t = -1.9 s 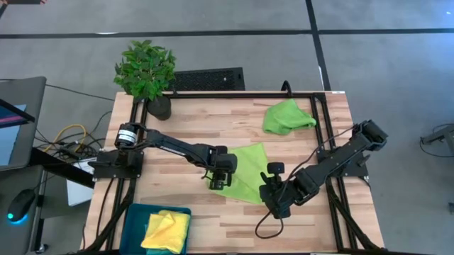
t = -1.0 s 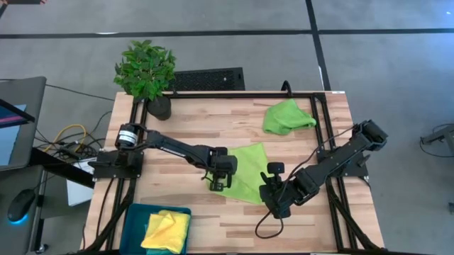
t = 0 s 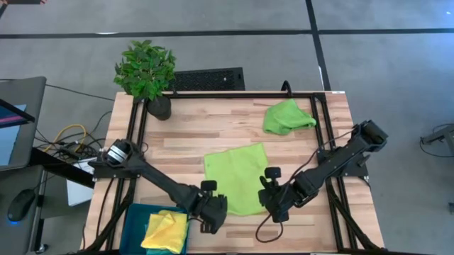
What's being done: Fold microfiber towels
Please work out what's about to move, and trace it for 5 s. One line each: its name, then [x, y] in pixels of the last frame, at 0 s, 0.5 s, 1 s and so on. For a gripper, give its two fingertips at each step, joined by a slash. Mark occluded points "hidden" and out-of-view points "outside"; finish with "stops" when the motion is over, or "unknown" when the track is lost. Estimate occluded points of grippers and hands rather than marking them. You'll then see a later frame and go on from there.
lime microfiber towel: [238, 181] [238, 181] [238, 181] [238, 180] [237, 178] [237, 171] [236, 166] stops
robot's left gripper: [218, 207]/[218, 207] [217, 210]/[217, 210] [217, 209]/[217, 209] [218, 209]/[218, 209] [215, 199]/[215, 199] [209, 175]/[209, 175] [203, 160]/[203, 160] [205, 154]/[206, 156] [204, 156]/[207, 161] [202, 167]/[205, 172] [201, 169]/[205, 174]
robot's right gripper: [264, 199]/[263, 192] [269, 204]/[267, 198] [270, 204]/[268, 198] [271, 205]/[270, 201] [268, 196]/[268, 196] [258, 159]/[258, 159] [258, 147]/[258, 147] [256, 150]/[256, 146] [259, 165]/[258, 155] [266, 178]/[263, 168] [267, 176]/[265, 167]

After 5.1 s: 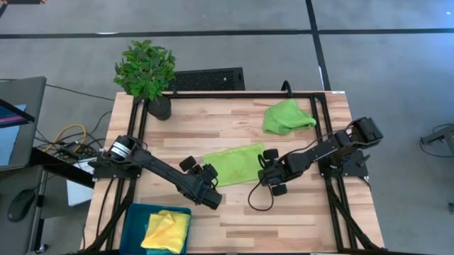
lime microfiber towel: [236, 165] [230, 164] [221, 166] [217, 167] stops
robot's left gripper: [201, 169]/[205, 174] [200, 172]/[204, 176] [190, 172]/[195, 176] [181, 174]/[185, 178] [180, 174]/[184, 178] [179, 175]/[184, 179] [193, 177]/[196, 182] [206, 182]/[207, 186] [209, 185]/[209, 190] [209, 182]/[210, 191] [211, 182]/[212, 190]
robot's right gripper: [267, 176]/[265, 168] [257, 164]/[257, 163] [234, 162]/[234, 162] [213, 166]/[213, 165] [208, 172]/[207, 170] [208, 176]/[205, 167] [219, 174]/[217, 162] [225, 193]/[222, 181] [224, 191]/[220, 179] stops

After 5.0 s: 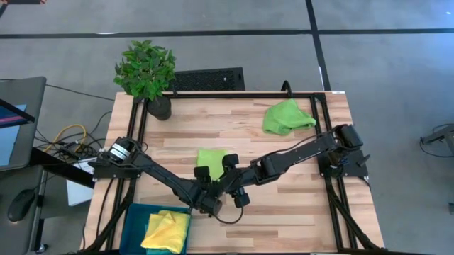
lime microfiber towel: [214, 168] [214, 168] [214, 168] [214, 168] [203, 174] [187, 186] [175, 204] [167, 218] [163, 226] stops
robot's left gripper: [211, 182]/[212, 190] [213, 184]/[214, 192] [210, 179]/[210, 187] [210, 180]/[210, 187] [194, 179]/[194, 180] [181, 188]/[181, 188] [163, 210]/[163, 211] [158, 231]/[158, 231] [156, 247]/[156, 247] [157, 247]/[157, 247] [160, 242]/[162, 246]
robot's right gripper: [223, 189]/[220, 177] [222, 185]/[219, 173] [223, 185]/[220, 173] [223, 185]/[220, 173] [232, 184]/[229, 172] [235, 183]/[232, 171] [234, 183]/[232, 171] [232, 178]/[232, 166] [231, 185]/[229, 173] [233, 206]/[227, 195] [232, 205]/[226, 194]

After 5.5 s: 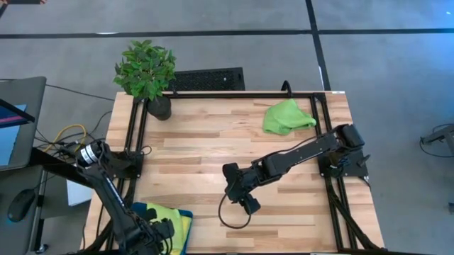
green microfiber towel: [286, 118] [286, 118] [286, 118] [286, 118] [282, 121] [272, 130] [262, 139] [269, 147] [278, 161] [283, 171] [283, 171]
robot's left gripper: [158, 237]/[160, 245] [176, 200]/[179, 208] [189, 180]/[192, 187] [192, 172]/[196, 179] [192, 170]/[197, 177] [193, 171]/[198, 177] [202, 167]/[206, 174] [218, 160]/[222, 167] [251, 158]/[252, 166] [268, 162]/[267, 169] [269, 167]/[267, 174]
robot's right gripper: [232, 203]/[226, 191] [253, 181]/[250, 169] [269, 143]/[276, 134] [278, 130]/[287, 125] [277, 136]/[284, 130] [268, 143]/[268, 142] [258, 139]/[258, 139] [277, 140]/[277, 139] [292, 168]/[291, 168] [298, 179]/[298, 179] [298, 179]/[298, 179]

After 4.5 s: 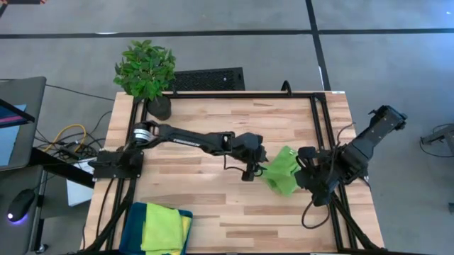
green microfiber towel: [283, 171] [283, 171] [283, 171] [282, 171] [275, 163] [267, 155] [260, 153] [253, 151] [249, 154] [248, 161] [249, 159]
robot's left gripper: [268, 162]/[267, 169] [269, 167]/[267, 174] [267, 171]/[265, 178] [260, 172]/[259, 172] [253, 164]/[253, 165] [235, 135]/[235, 135] [220, 100]/[220, 100] [221, 138]/[221, 138] [214, 174]/[214, 174] [214, 179]/[214, 179] [215, 166]/[215, 166]
robot's right gripper: [298, 179]/[298, 179] [298, 179]/[298, 179] [298, 179]/[298, 179] [298, 179]/[298, 178] [298, 171]/[298, 170] [289, 140]/[290, 140] [291, 95]/[292, 94] [290, 135]/[290, 134] [285, 172]/[286, 171] [287, 179]/[287, 178] [284, 158]/[284, 158]

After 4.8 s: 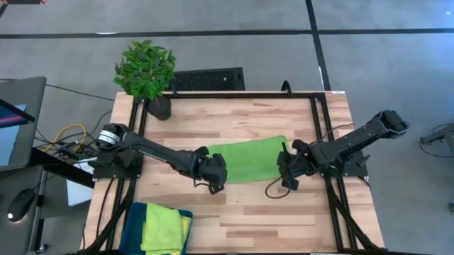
robot's left gripper: [215, 171]/[215, 171] [215, 157]/[215, 157] [213, 150]/[213, 150] [212, 148]/[213, 149] [211, 148]/[213, 151] [214, 158]/[215, 162] [219, 170]/[219, 174] [220, 178]/[220, 181] [220, 179]/[220, 182] [221, 181]/[221, 183] [219, 180]/[220, 187]
robot's right gripper: [286, 167]/[286, 166] [283, 145]/[283, 144] [279, 135]/[279, 134] [277, 139]/[279, 134] [276, 155]/[276, 145] [280, 172]/[276, 163] stops

